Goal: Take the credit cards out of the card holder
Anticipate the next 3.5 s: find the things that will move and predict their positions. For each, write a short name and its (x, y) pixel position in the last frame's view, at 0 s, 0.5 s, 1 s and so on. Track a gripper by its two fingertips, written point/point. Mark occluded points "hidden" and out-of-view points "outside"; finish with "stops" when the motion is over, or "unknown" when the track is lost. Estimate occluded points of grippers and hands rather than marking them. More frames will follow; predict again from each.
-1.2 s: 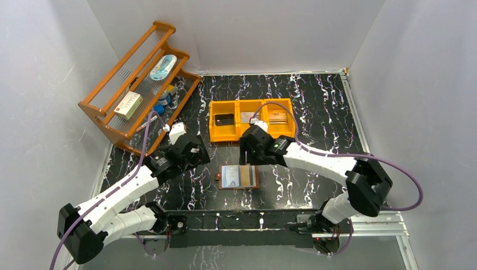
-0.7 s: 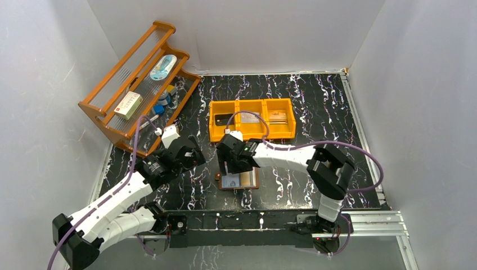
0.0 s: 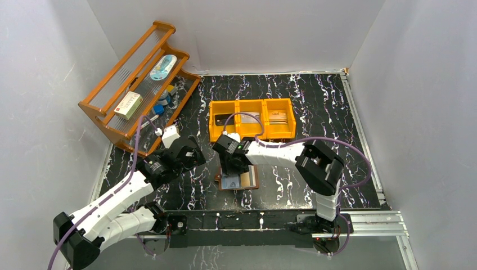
robot's left gripper: (180, 164)/(201, 155) (180, 165)/(202, 156) (183, 164)/(205, 156) (205, 164)/(223, 160) (219, 173)/(229, 169) (222, 172)/(231, 169) (221, 176)/(229, 173) (226, 180)/(231, 179)

